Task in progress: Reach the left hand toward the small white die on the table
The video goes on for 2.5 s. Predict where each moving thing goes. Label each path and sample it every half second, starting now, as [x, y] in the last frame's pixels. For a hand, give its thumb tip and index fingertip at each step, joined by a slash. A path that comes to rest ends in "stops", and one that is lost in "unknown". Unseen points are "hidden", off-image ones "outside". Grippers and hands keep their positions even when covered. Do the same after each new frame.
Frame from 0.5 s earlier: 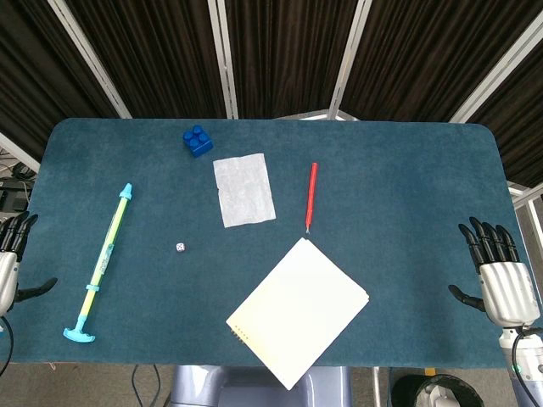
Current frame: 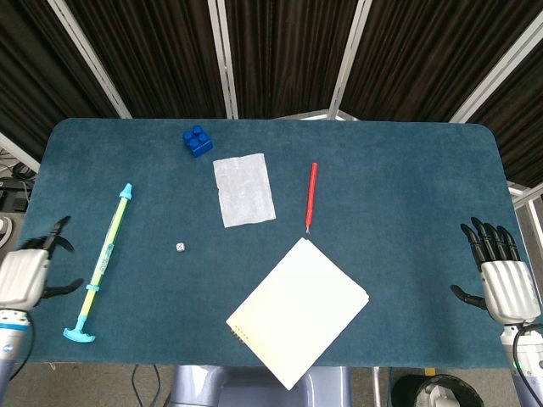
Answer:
left robot hand: [81, 281]/[69, 218] [158, 272]/[171, 242] [167, 272]/[181, 245] [167, 279]/[180, 249] [158, 285]/[171, 256] [143, 274]/[154, 242]

